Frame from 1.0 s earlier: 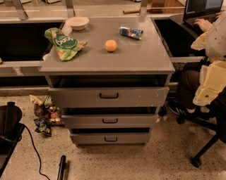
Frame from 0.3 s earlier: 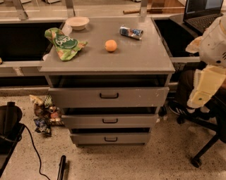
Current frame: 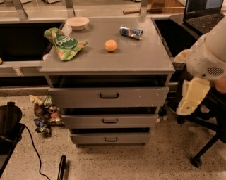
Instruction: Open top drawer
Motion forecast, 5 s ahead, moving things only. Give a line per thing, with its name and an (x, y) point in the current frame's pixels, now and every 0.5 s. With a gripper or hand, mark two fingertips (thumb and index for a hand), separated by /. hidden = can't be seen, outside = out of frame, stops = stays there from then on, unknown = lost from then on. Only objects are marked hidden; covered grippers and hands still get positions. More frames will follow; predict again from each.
gray drawer with black handle: (109, 91) (109, 91) (109, 91) (109, 91) (109, 91) (109, 91) (109, 91) (109, 91) (109, 92) (109, 97) (109, 98)
robot gripper with yellow fingers: (174, 60)/(178, 113) (163, 73)/(166, 121) (159, 79)/(162, 126) (154, 79)/(155, 122) (149, 80)/(150, 120) (144, 81)/(145, 117) (140, 82)/(141, 116) (137, 85)/(137, 115) (136, 89)/(135, 109) (135, 98)/(135, 108) (135, 99)/(135, 107)
human hand on the left: outside (218, 35)/(215, 31) outside (224, 38)/(221, 32) (224, 38)/(221, 32) stops

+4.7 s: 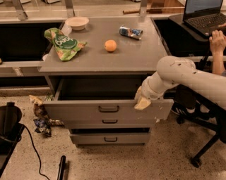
gray drawer with black handle: (108, 99) (109, 98) (109, 97) (109, 97) (109, 97) (109, 97) (109, 99) (109, 100) (109, 106) (109, 111) (109, 111)
robot gripper with yellow fingers: (135, 101)/(135, 108) (135, 99)/(135, 106) (135, 97)/(135, 104) (135, 95)/(136, 107) (134, 89)/(138, 115) (134, 86)/(140, 120) (135, 94)/(141, 123) (136, 101)/(141, 126) (139, 113)/(142, 128) (141, 123)/(143, 129) (141, 123)/(143, 129)
human hand on the right: (225, 28)/(218, 26) (225, 28)/(219, 27) (225, 29)/(220, 28) (225, 28)/(221, 27) (225, 28)/(223, 27) (225, 29)/(223, 28) (225, 28)/(222, 27) (225, 28)/(220, 26) (225, 28)/(219, 27) stops

